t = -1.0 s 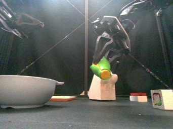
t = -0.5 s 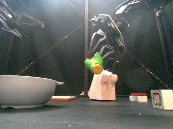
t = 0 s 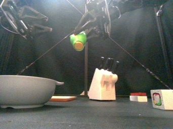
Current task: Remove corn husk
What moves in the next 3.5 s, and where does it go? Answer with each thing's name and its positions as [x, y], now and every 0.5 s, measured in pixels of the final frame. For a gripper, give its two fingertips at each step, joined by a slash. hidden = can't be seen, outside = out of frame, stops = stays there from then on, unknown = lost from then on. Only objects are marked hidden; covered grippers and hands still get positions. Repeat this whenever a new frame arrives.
toy corn with green husk: [78, 41] [77, 42] [79, 42] [81, 42] [82, 42] [82, 42] [82, 42] [82, 45]
robot's left gripper: [51, 29]/[45, 16] [59, 39]/[55, 28] [74, 44]/[75, 32] [74, 47]/[76, 35] [76, 47]/[77, 35] [77, 45]/[78, 35] [77, 44]/[78, 35] [74, 43]/[74, 37]
robot's right gripper: [75, 29]/[80, 39] [73, 29]/[77, 38] [76, 31]/[79, 40] [79, 30]/[82, 39] stops

